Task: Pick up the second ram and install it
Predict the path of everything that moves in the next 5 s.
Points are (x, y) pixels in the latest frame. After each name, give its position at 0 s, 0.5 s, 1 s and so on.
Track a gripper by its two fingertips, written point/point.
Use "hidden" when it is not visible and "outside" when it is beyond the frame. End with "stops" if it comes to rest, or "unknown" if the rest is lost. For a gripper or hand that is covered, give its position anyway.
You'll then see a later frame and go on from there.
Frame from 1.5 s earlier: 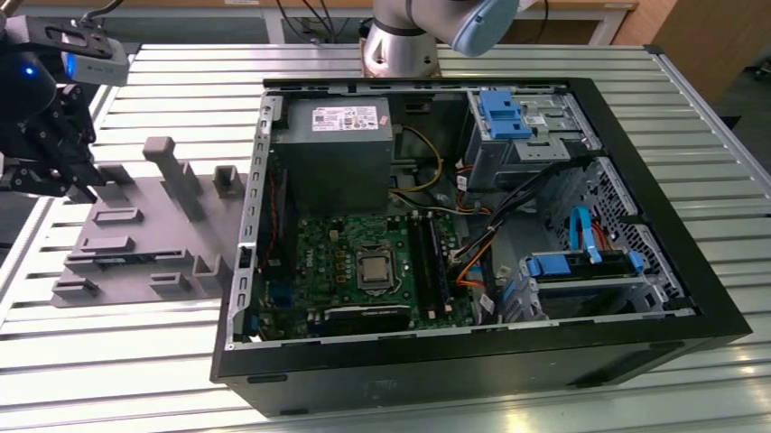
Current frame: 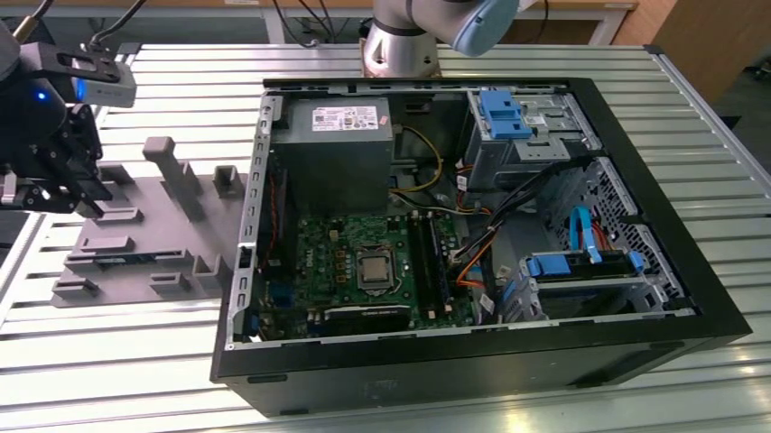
gripper: (106, 210)/(99, 226) (108, 212)/(101, 228) (108, 212)/(101, 228) (108, 213)/(101, 228) (110, 216)/(103, 232) (114, 220)/(107, 236) (118, 222)/(109, 243) (120, 227)/(111, 248) (119, 232)/(111, 253) (120, 238)/(112, 259) (121, 242)/(113, 263)

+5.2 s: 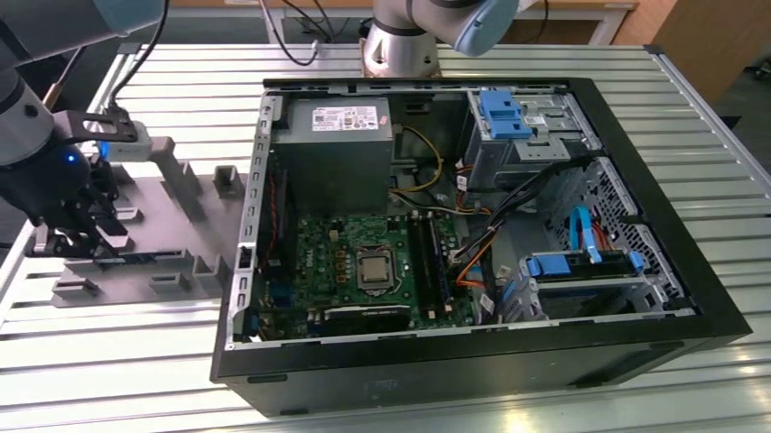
gripper: (121, 244)/(114, 264) (123, 247)/(116, 267) (125, 250)/(119, 270) (128, 253)/(121, 273) (128, 259)/(124, 273) (127, 259)/(123, 274) (127, 263)/(124, 271) stops

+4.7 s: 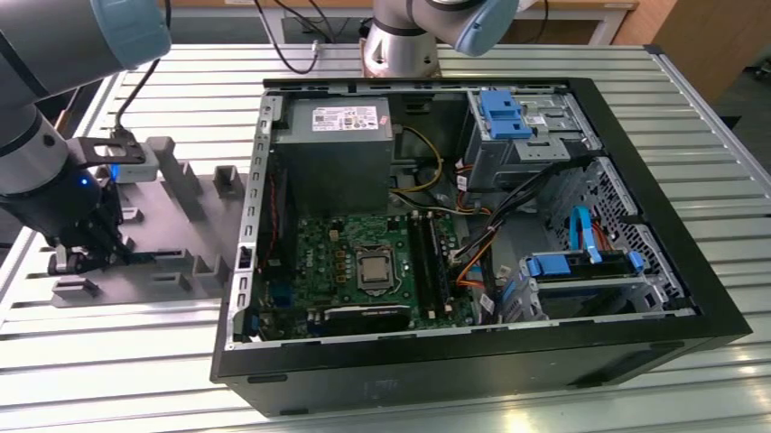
RAM stick: (125, 259) (124, 256) (122, 254) (121, 252) (119, 250) (119, 249) (118, 249) (116, 247) stops
gripper: (126, 267)/(125, 270) (126, 267)/(125, 270) (124, 265)/(123, 268) (120, 261)/(119, 264) (118, 259)/(117, 262) (118, 259)/(117, 261) (116, 257)/(116, 260) (115, 256)/(114, 259) stops

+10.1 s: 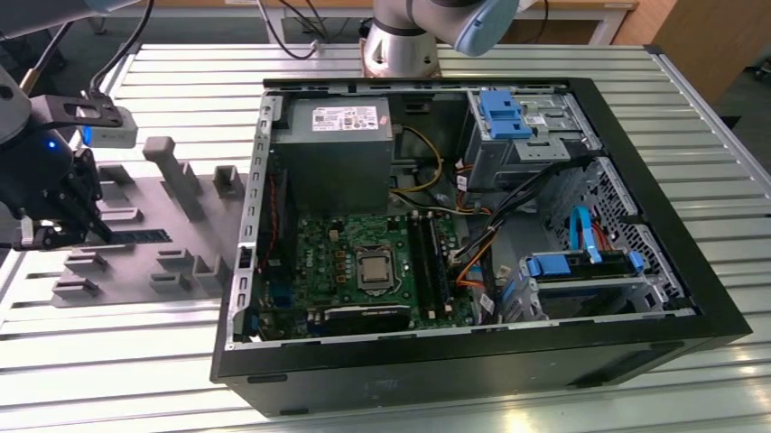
RAM stick: (107, 238) (106, 237) (105, 235) (104, 234) (103, 233) (102, 231) (101, 230) stops
gripper: (107, 248)/(106, 251) (106, 247)/(104, 250) (104, 245)/(103, 248) (103, 244)/(102, 247) (101, 243)/(100, 246) (100, 242)/(99, 245) (100, 241)/(99, 244) stops

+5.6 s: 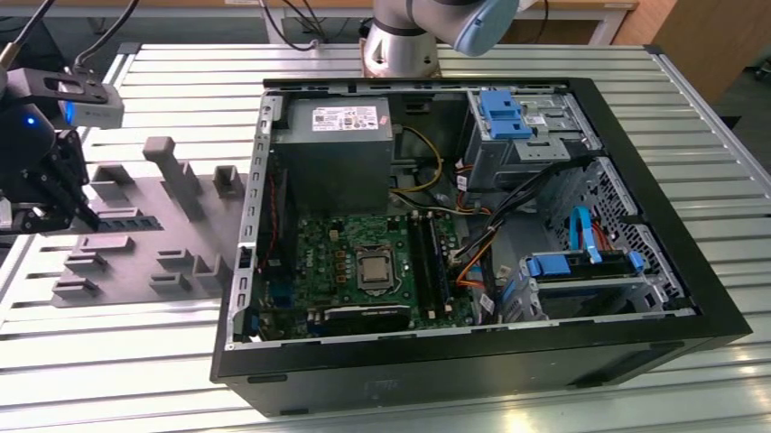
RAM stick: (98, 226) (96, 224) (95, 222) (94, 221) (93, 220) (92, 218) (90, 217) stops
gripper: (95, 237)/(94, 240) (94, 235)/(93, 238) (92, 234)/(91, 237) (91, 233)/(90, 236) (90, 231)/(89, 235) (89, 230)/(87, 233) (87, 229)/(86, 232) (86, 228)/(85, 231) stops

